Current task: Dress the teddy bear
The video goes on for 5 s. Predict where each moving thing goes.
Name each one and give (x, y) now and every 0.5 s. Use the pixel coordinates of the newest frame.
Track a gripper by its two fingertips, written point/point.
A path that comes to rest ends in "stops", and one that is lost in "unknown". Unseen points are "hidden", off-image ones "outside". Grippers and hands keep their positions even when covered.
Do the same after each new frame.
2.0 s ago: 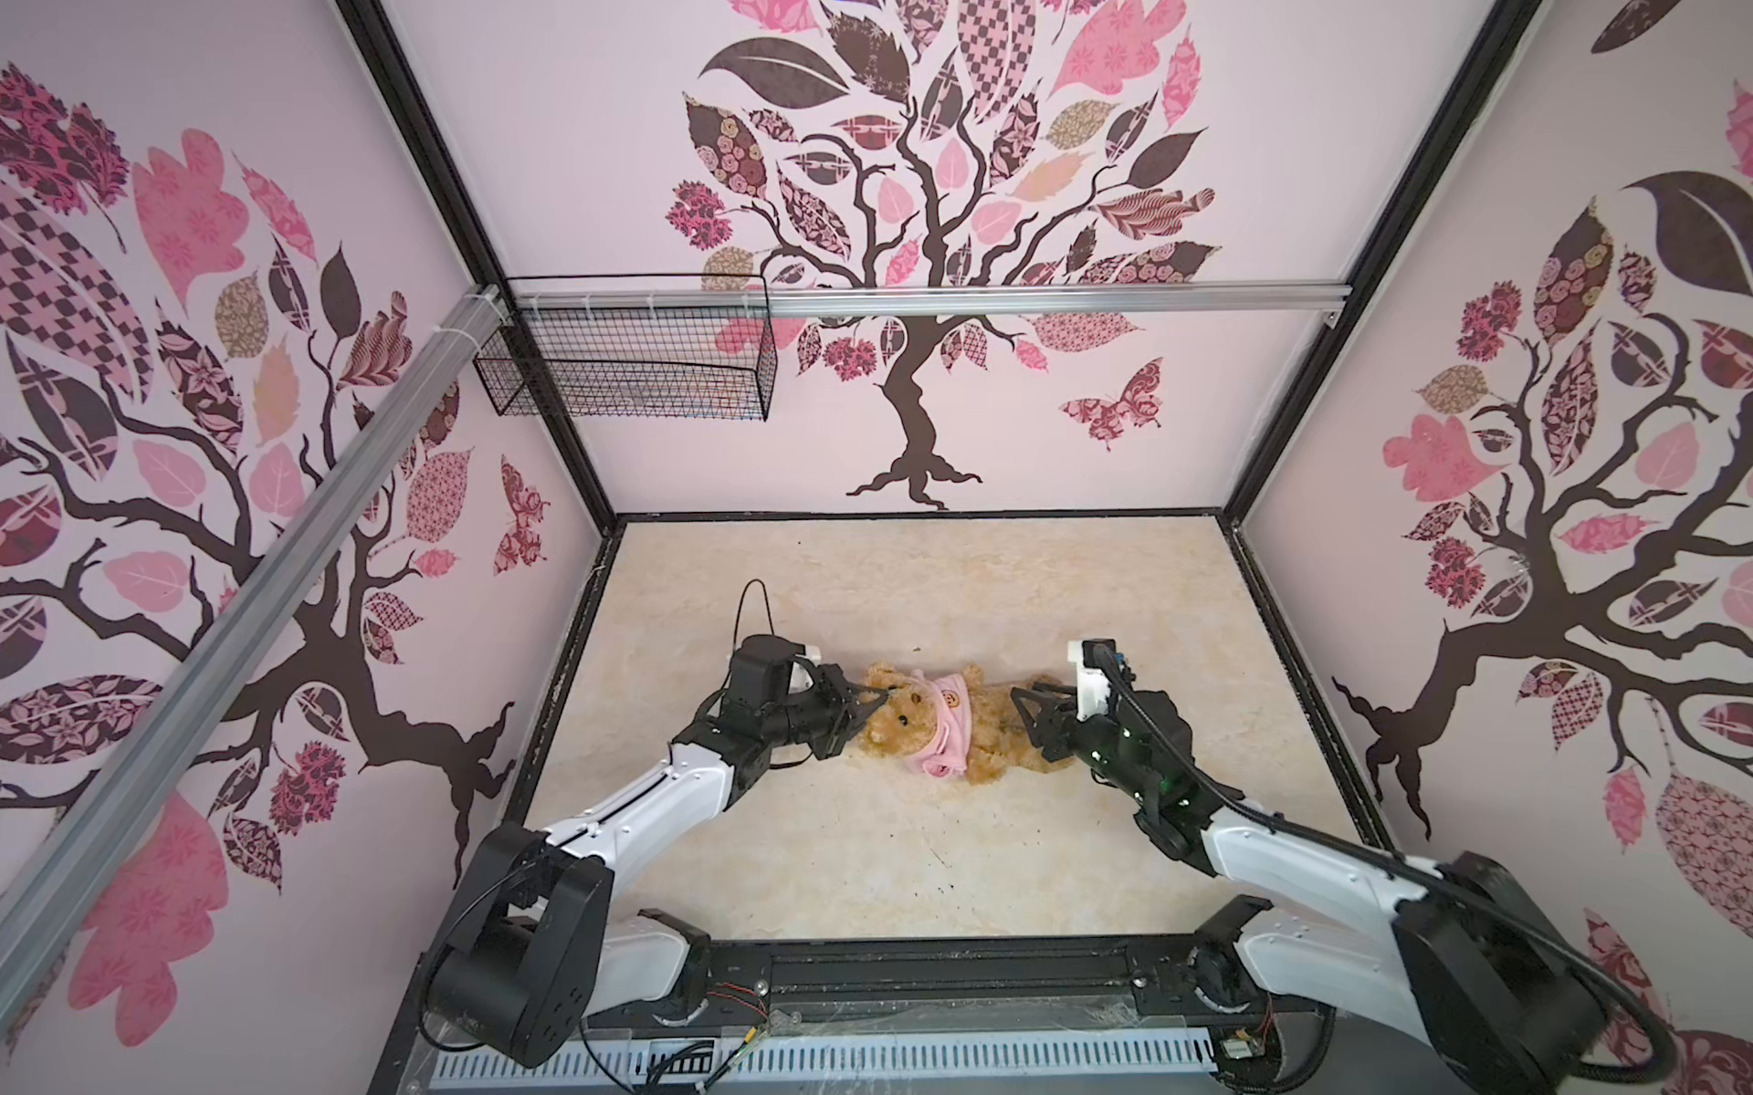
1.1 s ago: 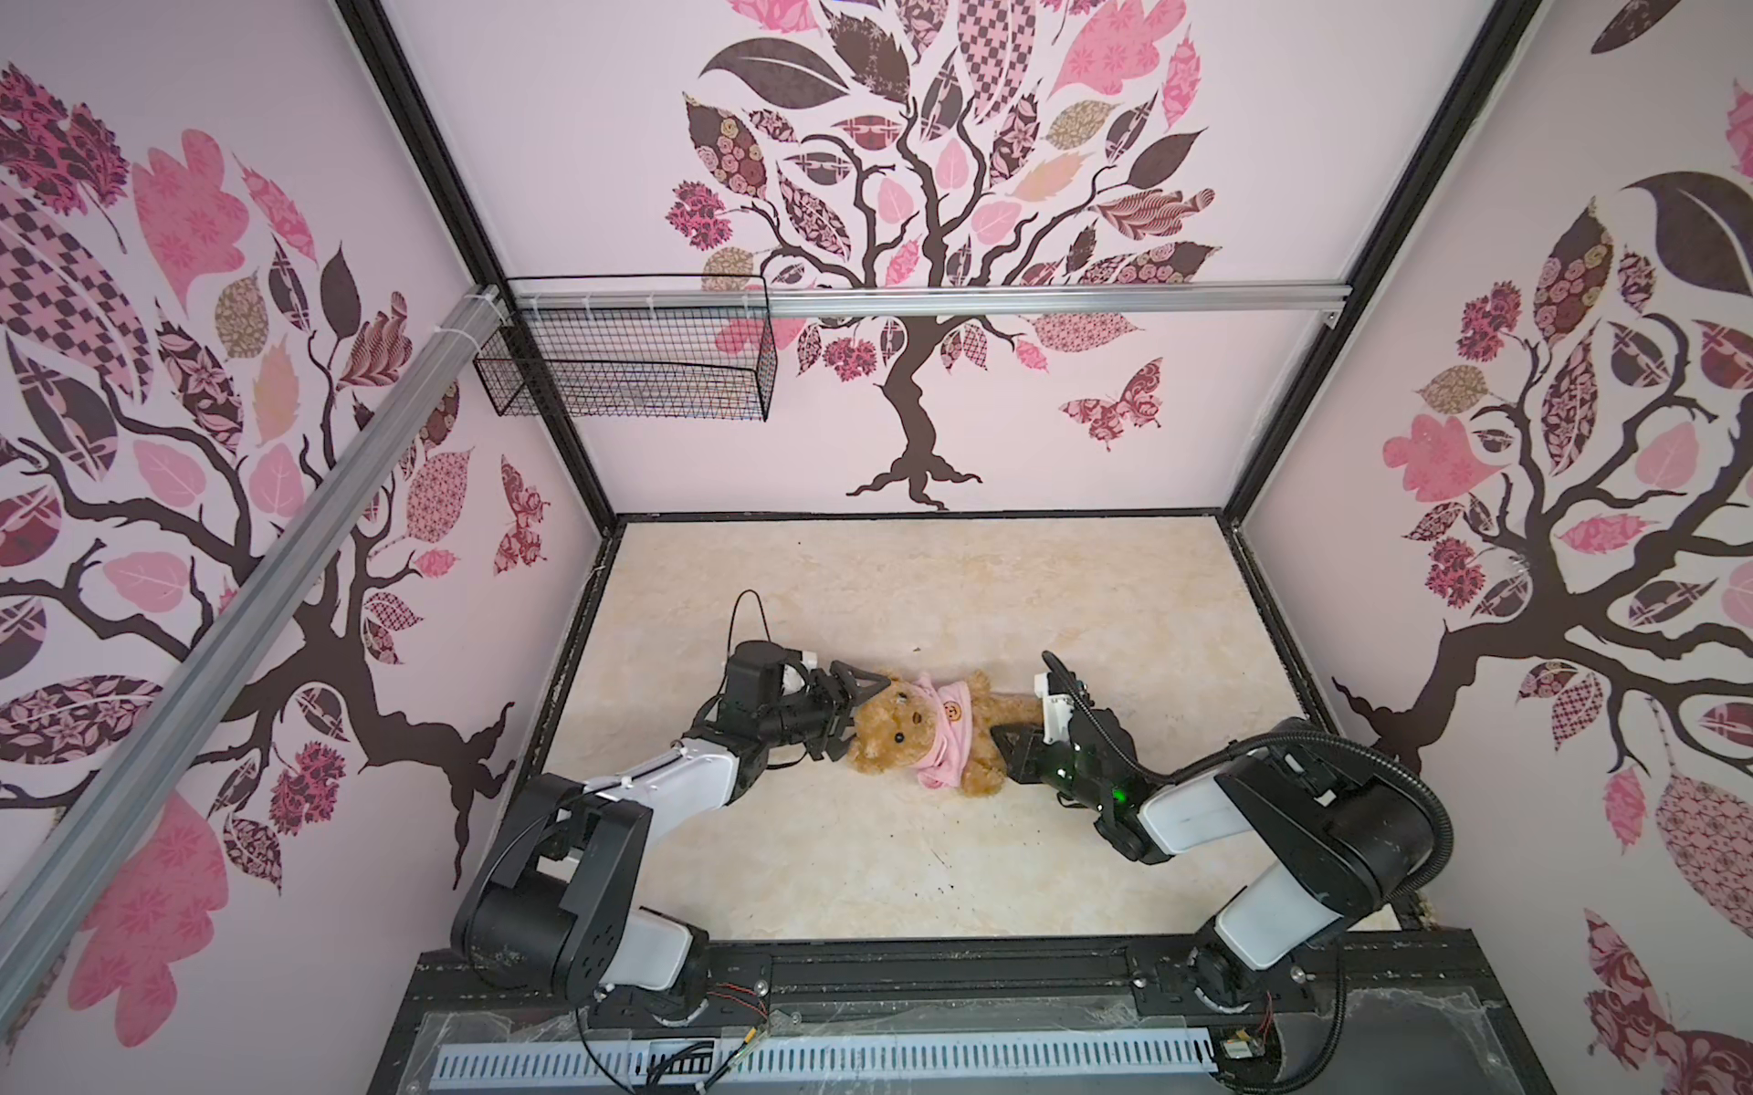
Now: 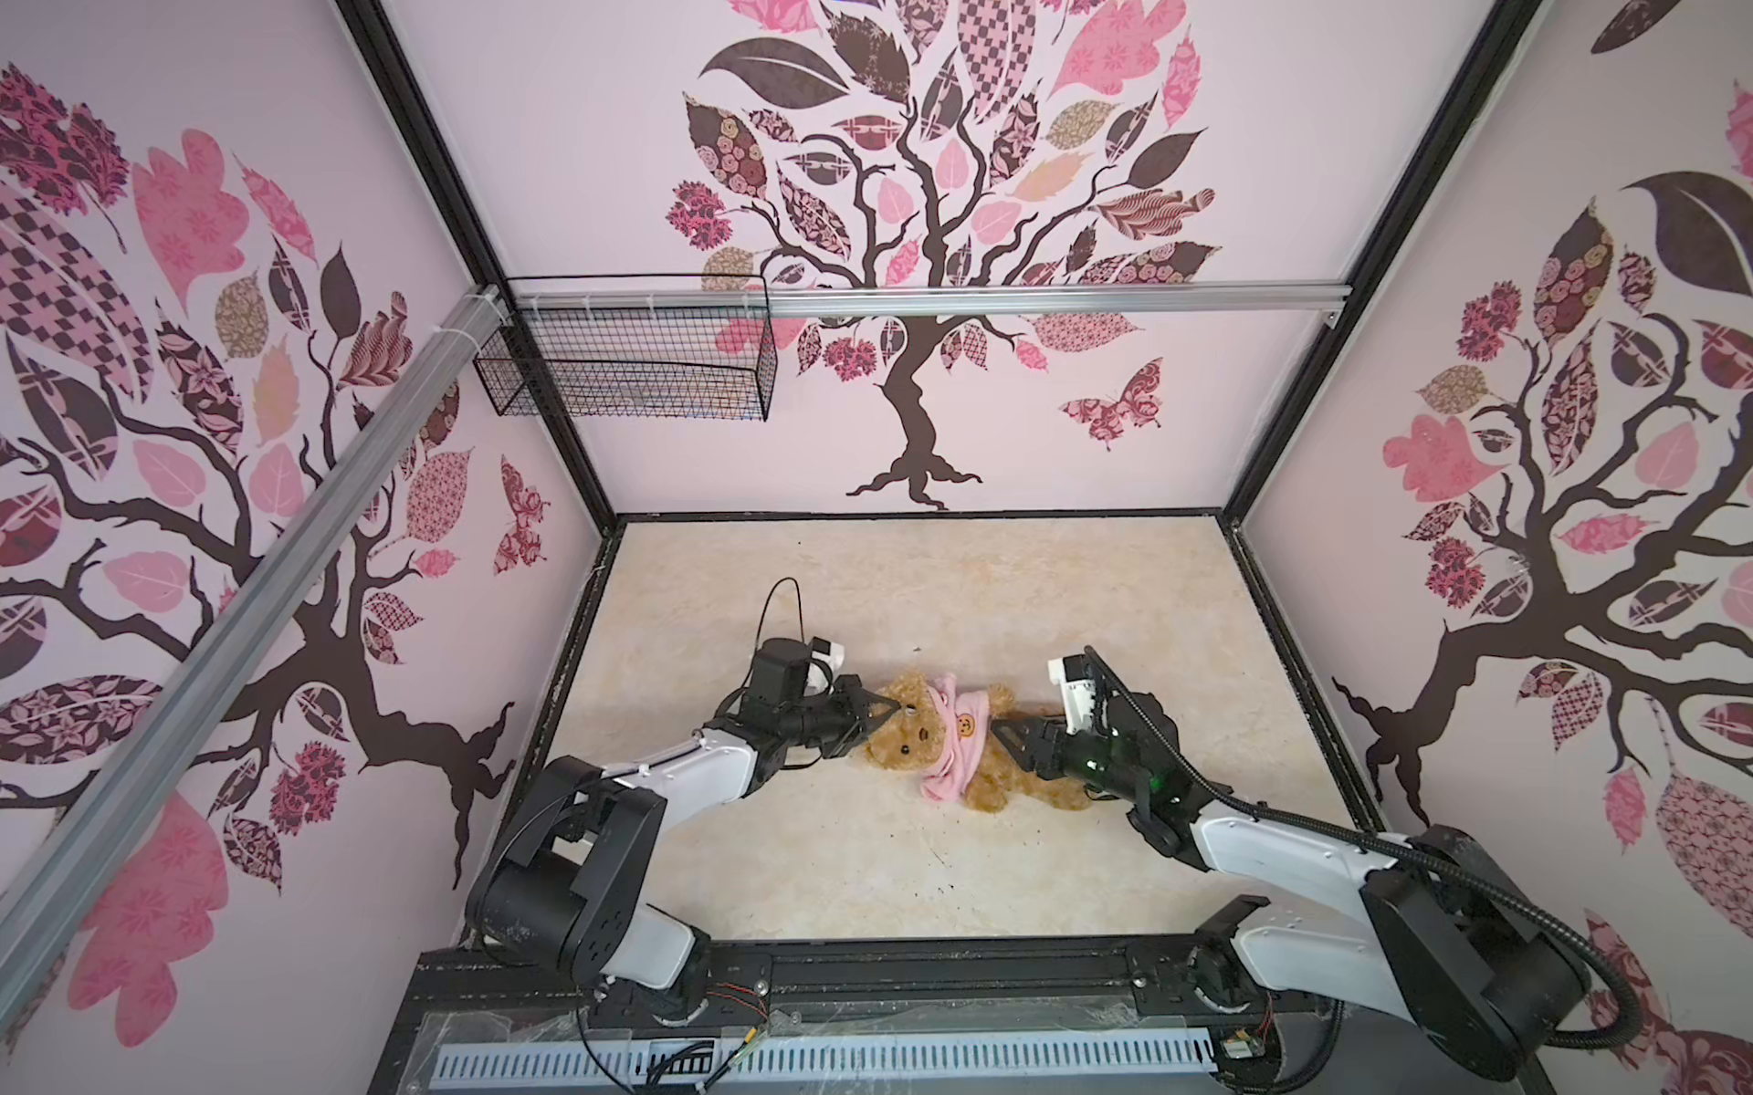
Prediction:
brown teddy bear: (972, 742) (972, 742) (972, 742) (971, 740) (964, 732) (957, 720) stops
robot's left gripper: (896, 710)/(897, 708) (896, 710)/(898, 709) (895, 710)/(896, 709) (889, 710)/(891, 709) (874, 709)/(876, 708) (877, 698)/(879, 696) (873, 702)/(880, 690) (840, 721)/(873, 693) (823, 763)/(869, 743) (850, 786)/(904, 792) (883, 762)/(913, 768)
robot's right gripper: (992, 725)/(1010, 723) (982, 726)/(993, 728) (971, 720)/(978, 722) (979, 720)/(981, 720) (1040, 719)/(1041, 719) (999, 715)/(1004, 716) (994, 729)/(1006, 730) (993, 703)/(1000, 705) stops

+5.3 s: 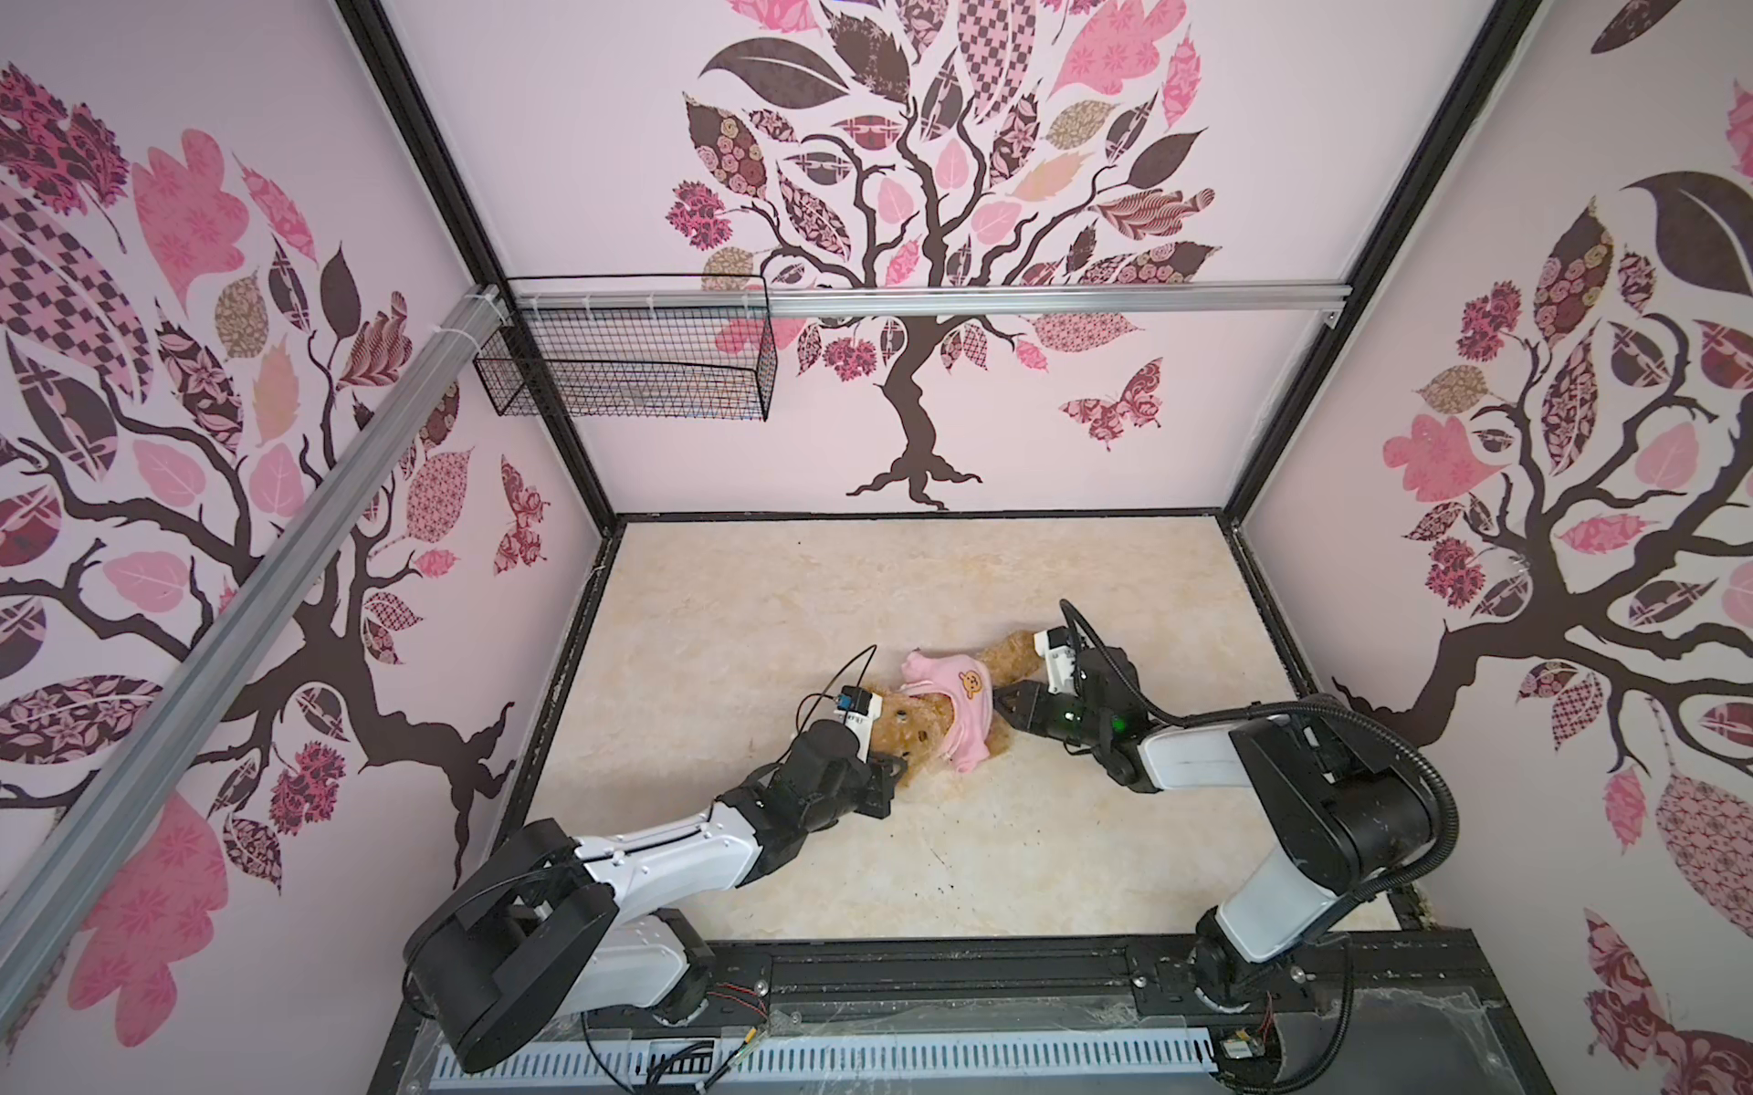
brown teddy bear: (948, 712) (947, 704) (945, 696) (945, 688) (953, 675) (961, 674) (964, 688) (972, 698) (977, 717) (972, 731) (972, 736)
pink teddy shirt: (950, 706) (950, 706) (950, 706) (950, 701) (956, 686) (964, 682) (969, 695) (977, 703) (984, 720) stops
robot's left gripper: (898, 762)/(904, 764) (885, 717)/(888, 715) (907, 715)/(909, 713) (909, 717)/(911, 715) (906, 720)/(908, 717) (888, 734)/(891, 733) (882, 743)/(885, 742) (908, 748)/(911, 747) (908, 773)/(915, 770) (885, 766)/(917, 746) (886, 733)/(920, 707)
robot's right gripper: (988, 696)/(997, 699) (1008, 692)/(1023, 689) (982, 733)/(990, 728) (968, 725)/(975, 721) (982, 708)/(983, 707) (1018, 698)/(1019, 698) (1043, 703)/(1044, 703) (1040, 717)/(1049, 717) (1006, 689)/(1015, 690) (1015, 740)/(1018, 741) (1011, 745)/(1013, 745)

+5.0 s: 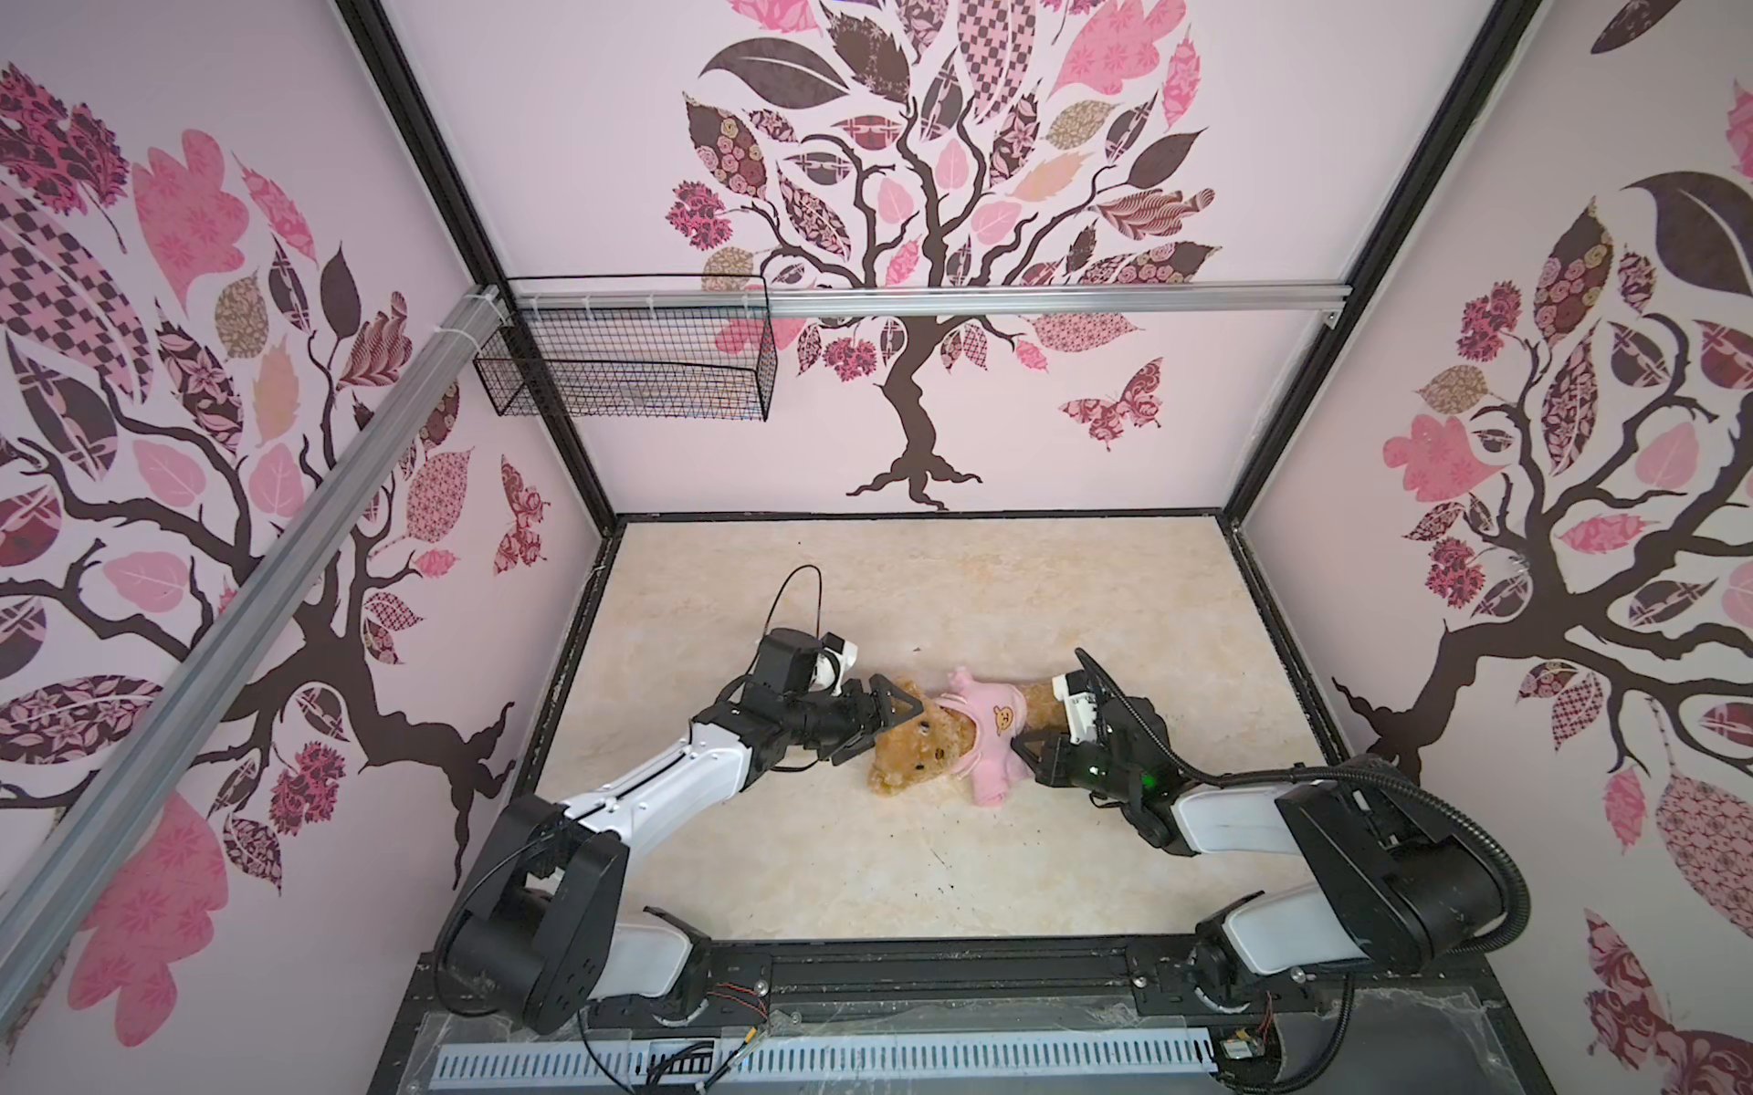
robot's left gripper: (885, 734)/(920, 708) (886, 739)/(918, 711) (893, 728)/(916, 705) (909, 698)/(911, 696) (928, 707)/(931, 706) (928, 705)/(930, 705) (930, 707)/(933, 707) (910, 707)/(913, 707) (913, 716)/(915, 715) (870, 707)/(909, 683) (886, 706)/(934, 759)
robot's right gripper: (1011, 744)/(1013, 745) (1011, 747)/(1013, 747) (1012, 747)/(1014, 747) (1027, 721)/(1045, 718) (1040, 691)/(1050, 693) (1034, 717)/(1042, 720) (1023, 720)/(1030, 722) (1046, 711)/(1048, 711) stops

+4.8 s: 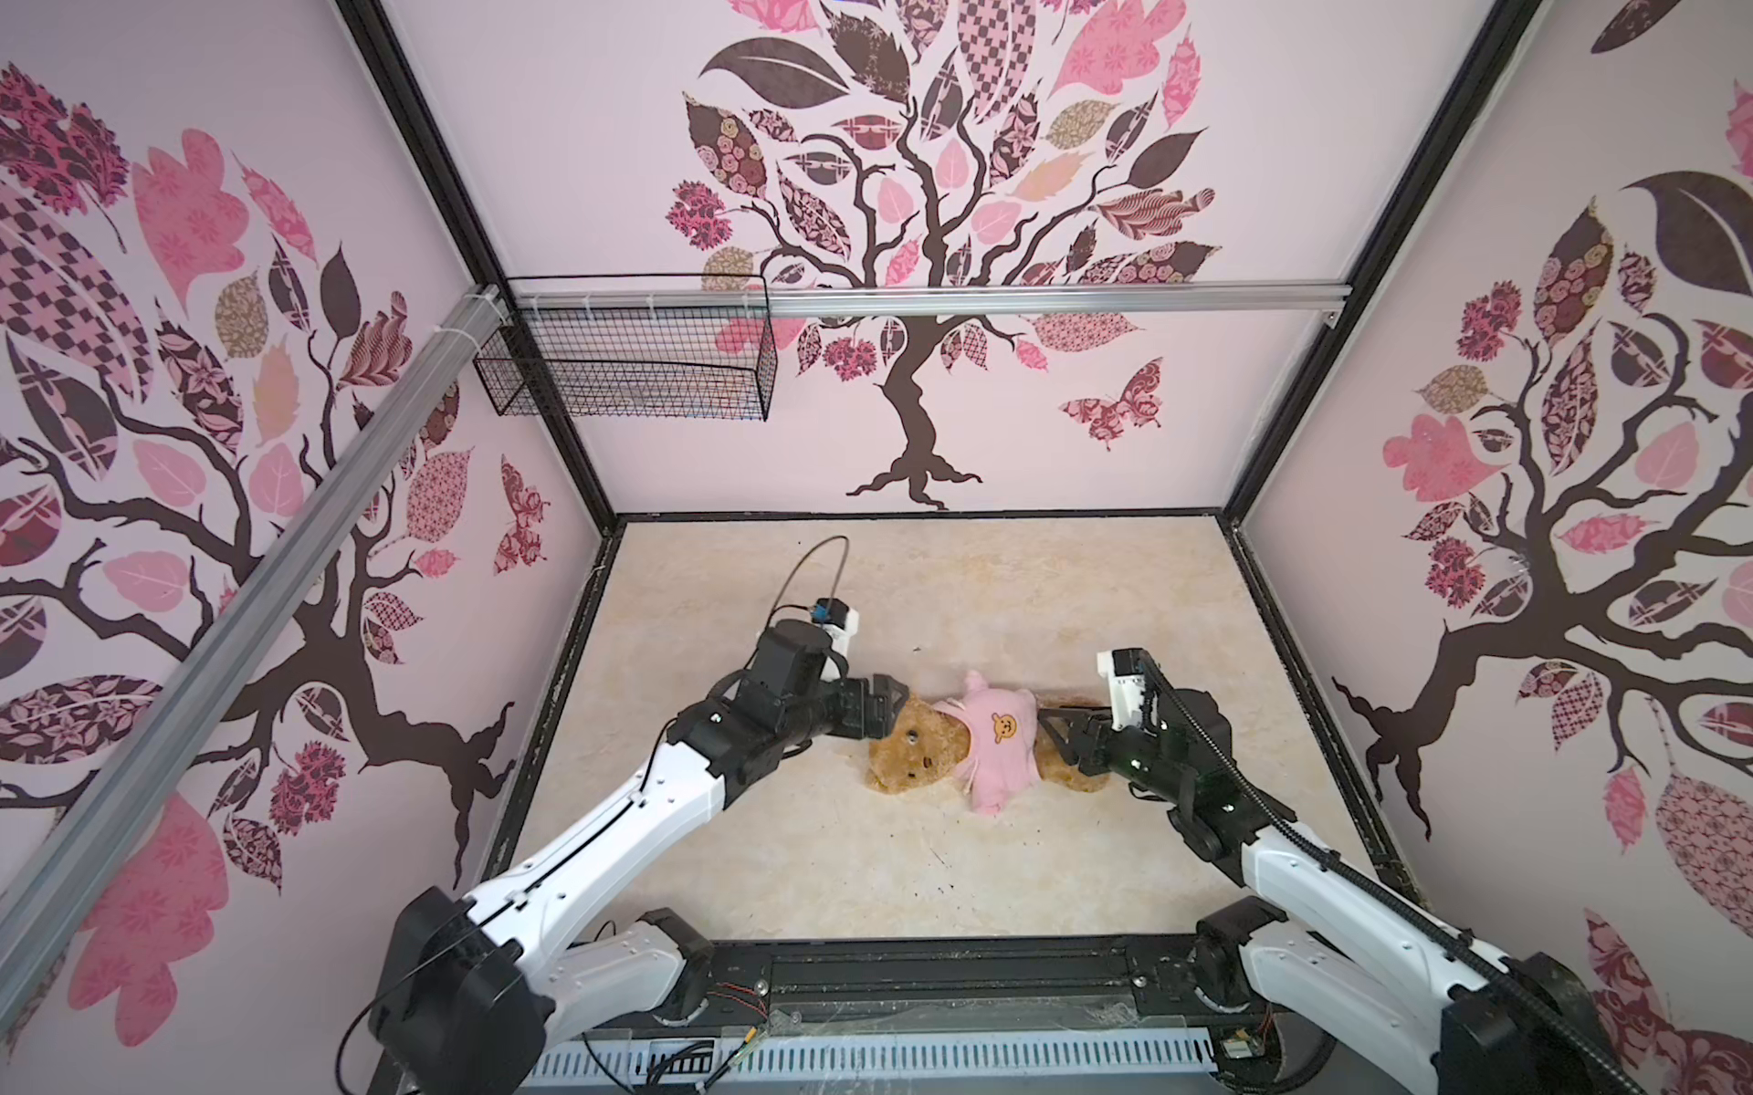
brown teddy bear: (986, 742) (986, 742) (986, 742) (949, 703) (918, 679) (942, 701) (961, 725) (986, 745) (994, 745) (1002, 745) (991, 731)
pink teddy shirt: (997, 739) (997, 739) (997, 742) (958, 701) (929, 672) (953, 701) (972, 728) (997, 750) (1003, 750) (1010, 748) (997, 740)
robot's left gripper: (850, 687)/(906, 694) (914, 721)/(932, 792) (944, 721)/(943, 770) (915, 724)/(919, 733) (891, 703)/(896, 707) (916, 722)/(920, 727) (928, 755)/(931, 760) (903, 714)/(934, 764) (986, 735)/(1014, 802) (1008, 722)/(1035, 764) (1002, 716)/(1010, 726)
robot's right gripper: (1038, 714)/(1059, 711) (1043, 709)/(1066, 706) (1055, 718)/(1079, 716) (1051, 720)/(1075, 715) (1036, 714)/(1064, 703) (1020, 698)/(1037, 688) (1006, 684)/(1016, 676) (1030, 700)/(1033, 703) (1036, 699)/(1039, 703) (1043, 703)/(1046, 708) (1052, 704)/(1055, 708)

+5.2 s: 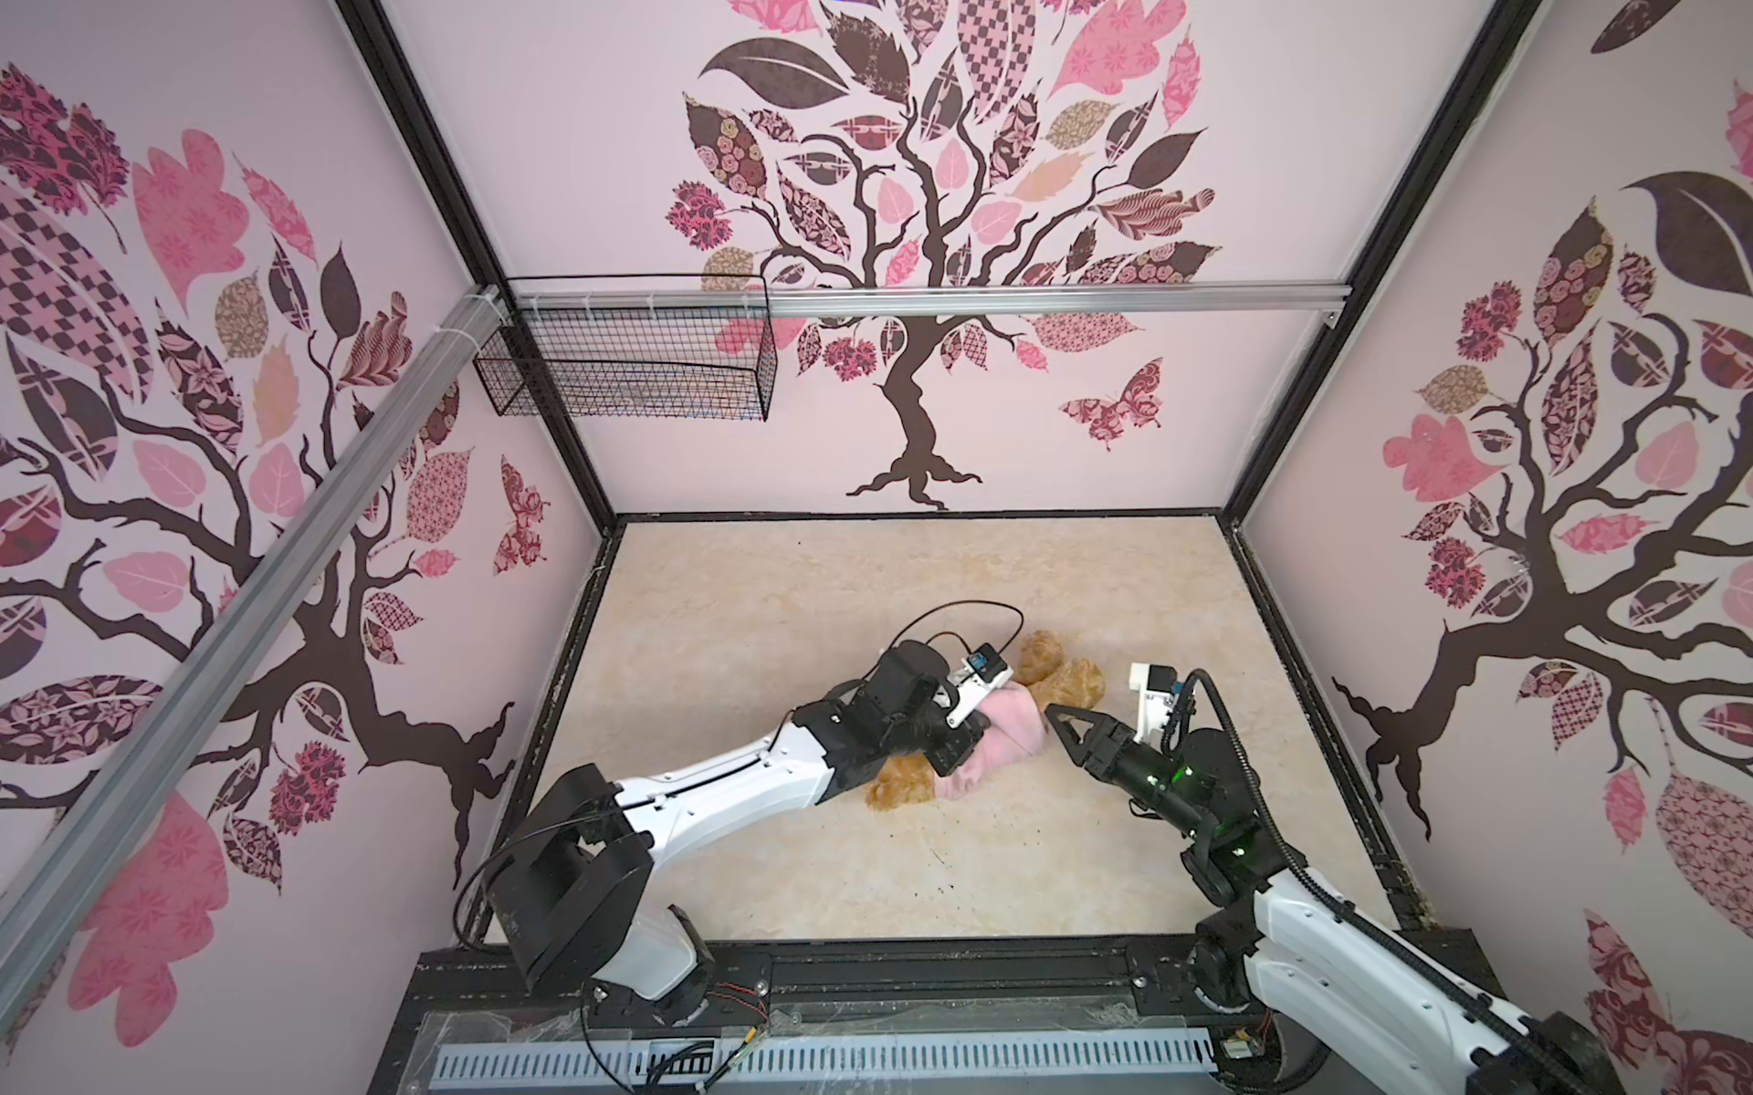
brown teddy bear: (986, 725) (926, 736) (931, 737) (931, 739) (936, 740) (936, 747) (936, 757) (948, 761) (948, 770) stops
pink teddy shirt: (991, 736) (937, 745) (935, 746) (931, 747) (936, 750) (937, 759) (937, 769) (945, 769) (948, 775) stops
robot's left gripper: (982, 713)/(986, 719) (936, 719)/(939, 724) (944, 728)/(945, 733) (938, 723)/(940, 728) (943, 727)/(945, 732) (950, 735)/(951, 740) (947, 756)/(948, 762) (940, 721)/(946, 770) (936, 743)/(937, 748) stops
robot's right gripper: (1048, 707)/(1060, 713) (1015, 732)/(1039, 707) (977, 785)/(994, 731) (999, 774)/(1028, 720) (973, 798)/(1001, 737) (972, 778)/(1003, 713) (959, 789)/(972, 746) (975, 777)/(980, 765) (974, 782)/(978, 770) stops

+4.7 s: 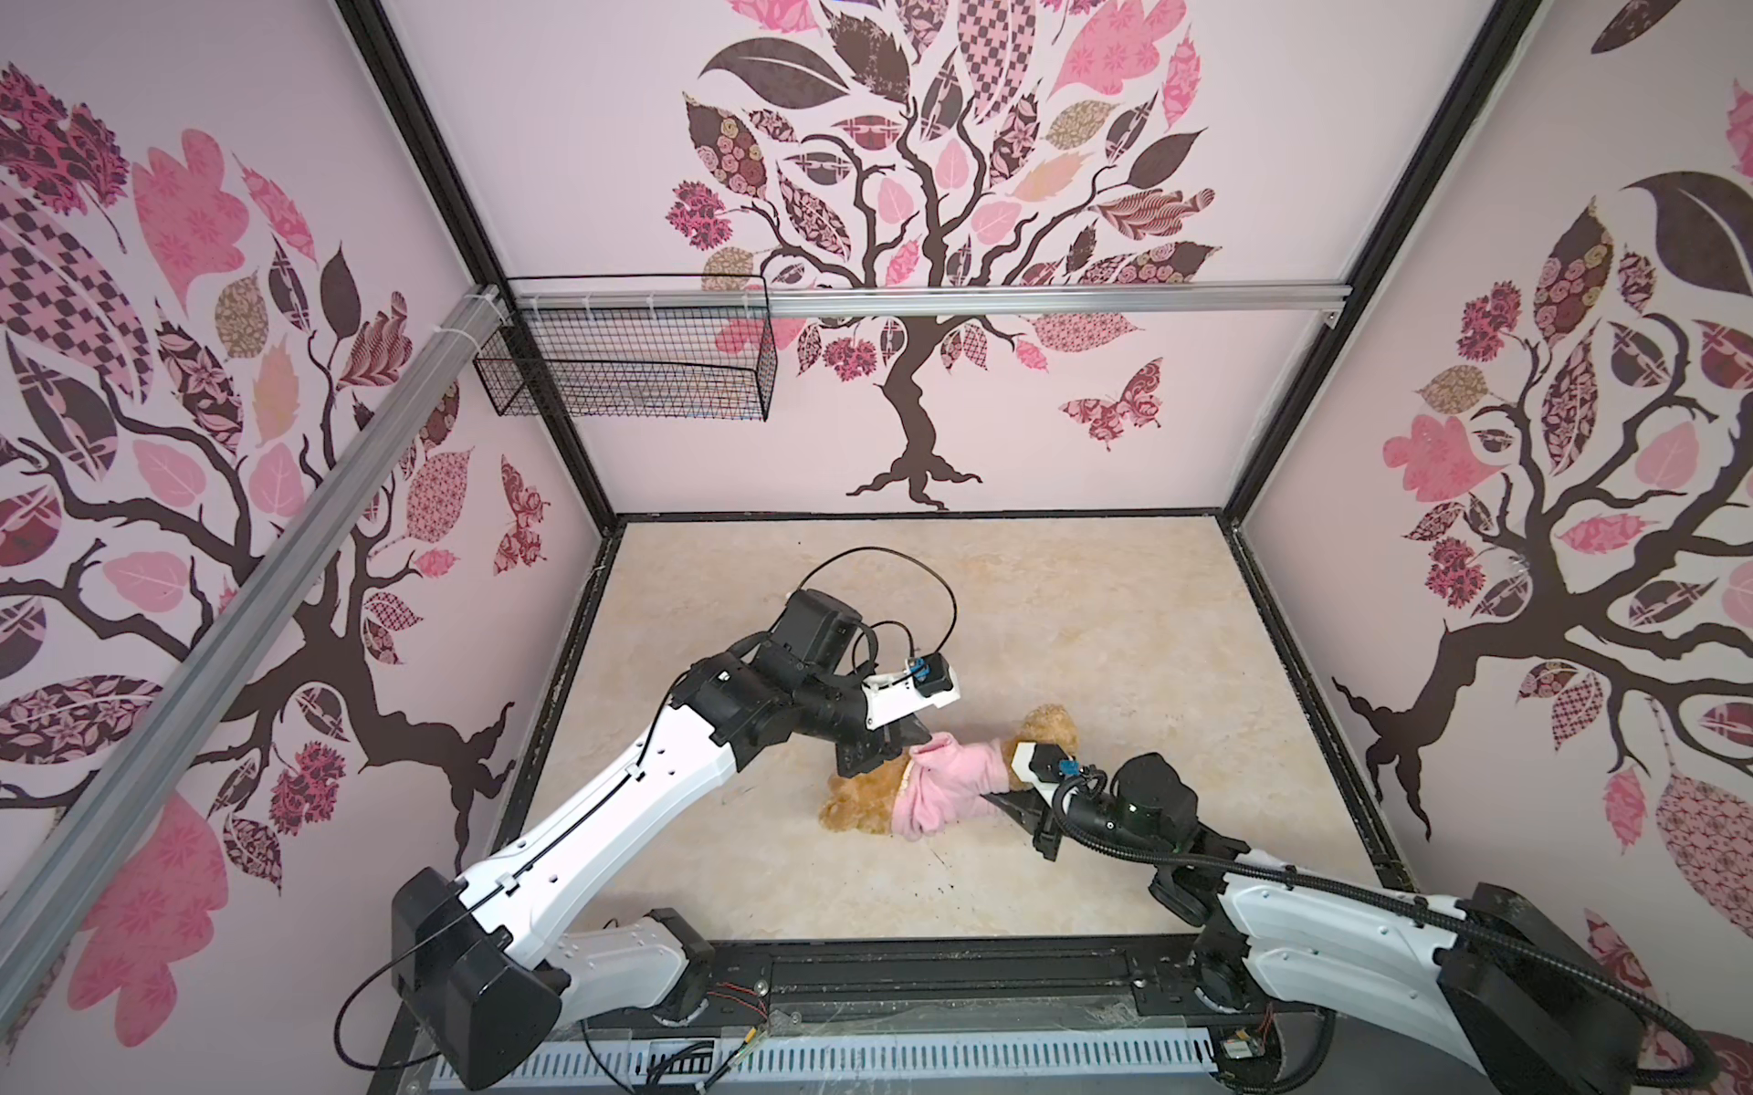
brown teddy bear: (948, 777) (948, 779) (948, 780) (948, 781) (950, 783) (949, 775) (948, 766) (983, 734) (979, 738) (950, 753) (955, 755)
pink teddy shirt: (948, 783) (948, 785) (948, 786) (948, 786) (950, 788) (950, 781) (950, 771) (978, 739) (976, 744) (953, 764) (962, 766)
robot's left gripper: (927, 736)/(927, 739) (930, 747)/(930, 749) (934, 763)/(934, 765) (943, 758)/(944, 769) (956, 758)/(957, 785) (969, 762)/(971, 793) (976, 759)/(976, 764) (972, 719)/(972, 722) (957, 715)/(958, 717) (949, 744)/(950, 746) (947, 755)/(947, 758)
robot's right gripper: (977, 790)/(981, 779) (977, 791)/(980, 780) (977, 791)/(980, 780) (977, 792)/(980, 781) (978, 792)/(981, 781) (976, 782)/(980, 773) (973, 772)/(977, 765) (1011, 739)/(1015, 733) (1015, 740)/(1019, 734) (980, 771)/(997, 738) (988, 742)/(994, 734)

